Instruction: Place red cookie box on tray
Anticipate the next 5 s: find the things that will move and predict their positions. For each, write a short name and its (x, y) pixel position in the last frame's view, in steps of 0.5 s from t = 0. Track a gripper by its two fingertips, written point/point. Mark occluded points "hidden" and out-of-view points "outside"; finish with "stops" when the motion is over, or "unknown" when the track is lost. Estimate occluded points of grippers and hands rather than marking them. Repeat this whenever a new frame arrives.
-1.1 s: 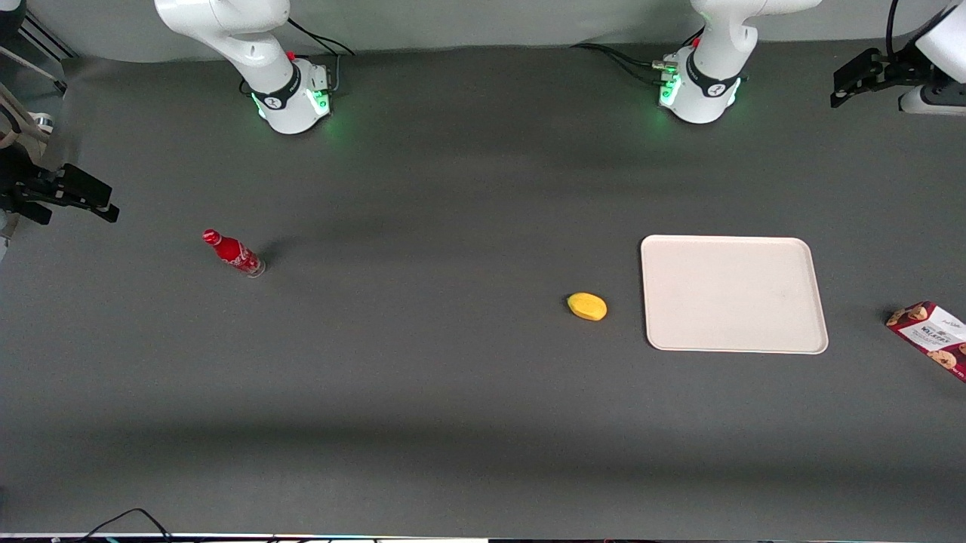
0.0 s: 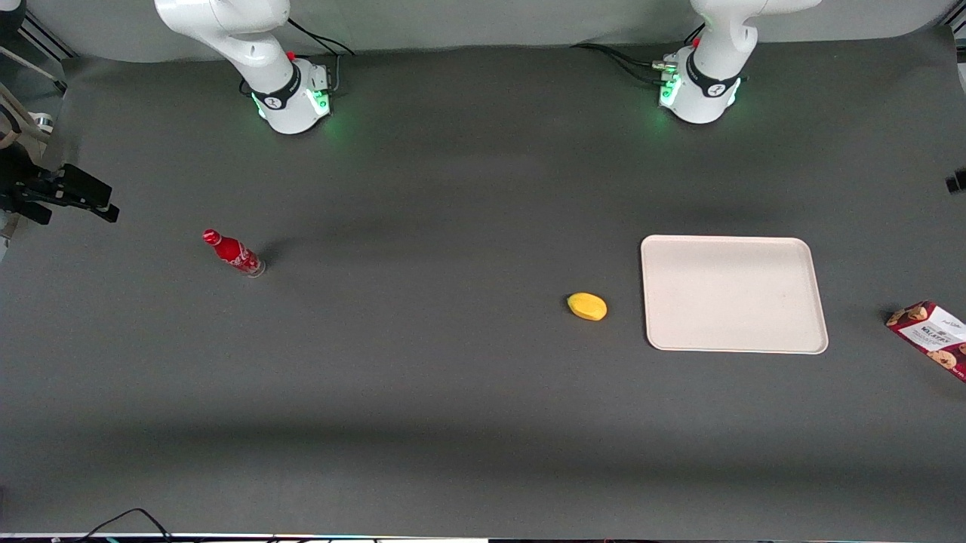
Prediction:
red cookie box: (939, 341) (939, 341) (939, 341) (940, 341) (952, 341) hidden hidden (931, 250) (855, 270) (813, 273) (809, 273)
gripper: (950, 188)/outside outside (964, 348)/outside (951, 354)/outside (964, 346)/outside outside outside (931, 247)/(934, 247) (827, 269)/(830, 269) (808, 272)/(828, 272) (867, 248)/(921, 249)

